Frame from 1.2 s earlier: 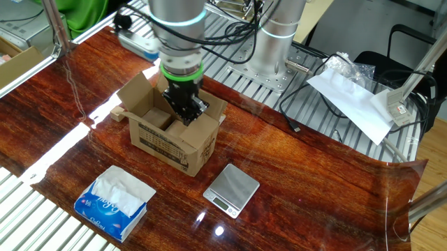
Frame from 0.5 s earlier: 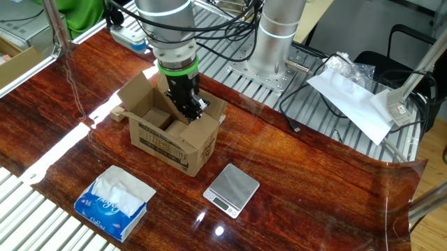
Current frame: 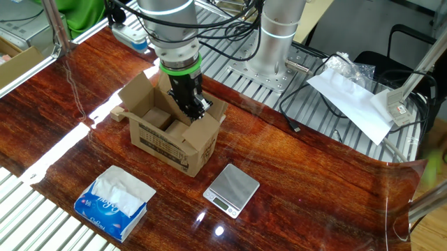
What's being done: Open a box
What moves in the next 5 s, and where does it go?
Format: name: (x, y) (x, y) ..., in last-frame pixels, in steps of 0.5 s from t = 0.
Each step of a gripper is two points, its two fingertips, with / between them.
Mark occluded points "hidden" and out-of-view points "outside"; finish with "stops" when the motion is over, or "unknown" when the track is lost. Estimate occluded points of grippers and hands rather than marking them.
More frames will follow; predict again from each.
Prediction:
gripper: (196, 123)/(196, 123) (198, 120)/(198, 120) (203, 119)/(203, 119) (210, 118)/(210, 118) (216, 119)/(216, 119) (224, 126)/(224, 126) (225, 136)/(225, 136) (225, 143)/(225, 143) (224, 146)/(224, 146) stops

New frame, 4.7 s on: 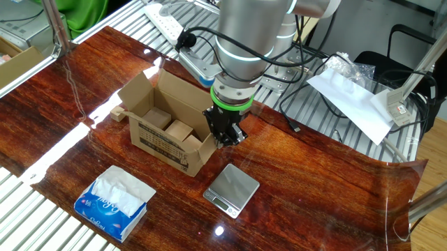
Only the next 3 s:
gripper: (221, 146)/(221, 146) (221, 143)/(221, 143) (222, 132)/(222, 132) (219, 122)/(219, 122) (208, 116)/(208, 116) (193, 111)/(193, 111) (174, 112)/(174, 112)

